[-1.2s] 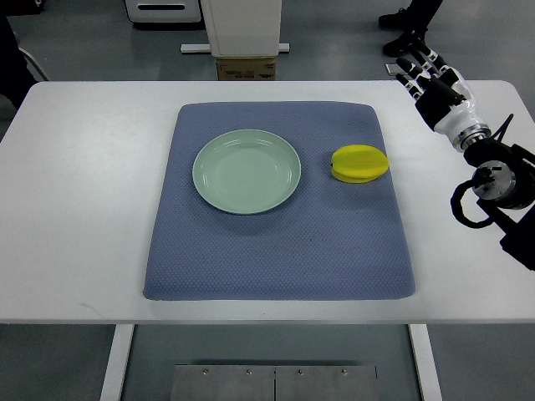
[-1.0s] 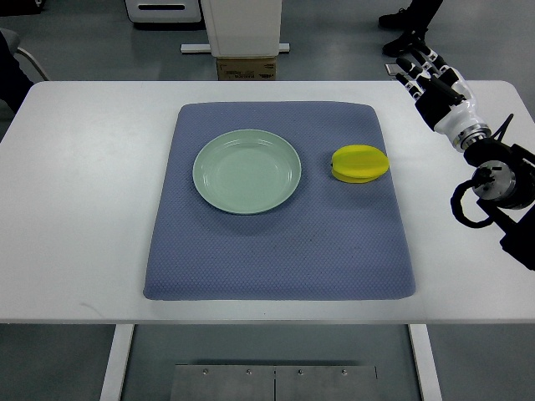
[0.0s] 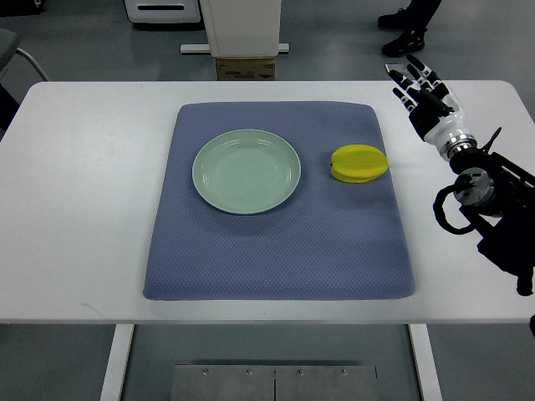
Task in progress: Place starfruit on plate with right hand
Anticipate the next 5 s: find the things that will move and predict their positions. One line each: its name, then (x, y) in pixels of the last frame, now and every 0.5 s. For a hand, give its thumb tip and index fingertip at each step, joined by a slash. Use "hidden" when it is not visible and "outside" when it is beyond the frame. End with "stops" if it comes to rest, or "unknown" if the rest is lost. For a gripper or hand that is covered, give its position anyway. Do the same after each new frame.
yellow starfruit: (359, 164) (359, 164) (359, 164) (359, 164) (359, 164) (359, 164) (359, 164) (359, 164) (357, 166) (356, 151) (335, 144)
five-fingered robot hand: (390, 73)/(408, 56) (390, 76)/(409, 60) (390, 79)/(408, 63) (382, 87)/(397, 65) (369, 119)/(379, 82) (367, 159)/(365, 114) (359, 180)/(354, 137) (353, 183)/(348, 143) (349, 181)/(345, 147) (349, 162)/(345, 129) (329, 154)/(324, 122)

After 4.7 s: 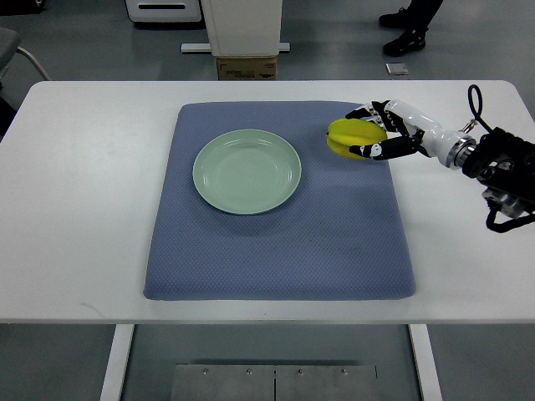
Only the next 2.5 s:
yellow starfruit: (356, 139) (319, 148) (283, 157) (257, 167) (261, 171) (261, 171)
five-fingered robot hand: (349, 149)/(346, 116) (313, 158)/(308, 126) (277, 167)/(270, 135) (251, 176)/(242, 141) (257, 170)/(249, 127) (280, 131)/(289, 92)

